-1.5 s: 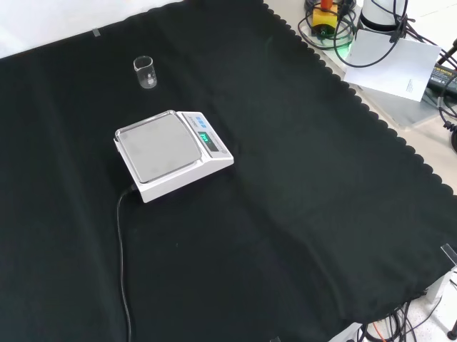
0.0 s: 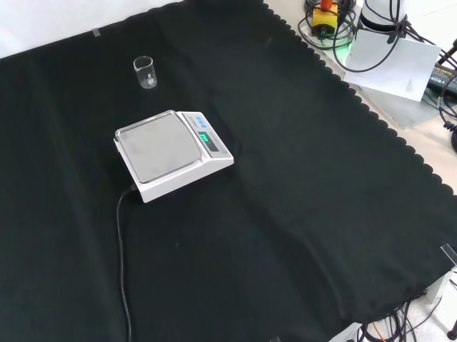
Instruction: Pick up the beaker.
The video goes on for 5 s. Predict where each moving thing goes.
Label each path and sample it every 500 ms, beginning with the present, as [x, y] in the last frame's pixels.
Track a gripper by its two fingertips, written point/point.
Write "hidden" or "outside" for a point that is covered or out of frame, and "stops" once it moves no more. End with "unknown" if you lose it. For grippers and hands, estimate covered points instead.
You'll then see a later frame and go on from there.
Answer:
robot gripper: outside [145, 6]/[191, 16] [134, 4]/[179, 11] [121, 0]/[164, 5] [109, 35]/[151, 43] [106, 46]/[146, 52] [110, 56]/[148, 61] [115, 62]/[151, 64] [120, 68]/[155, 67] [126, 73]/[159, 70] [124, 68]/[154, 64]

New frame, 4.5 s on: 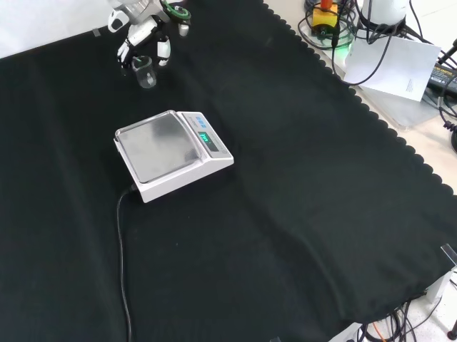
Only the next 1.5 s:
small glass beaker: [144, 72] [140, 67] [136, 61] [132, 57]
robot gripper: [126, 73]/[159, 70] [124, 68]/[154, 64] [122, 62]/[149, 59] [120, 58]/[145, 55]

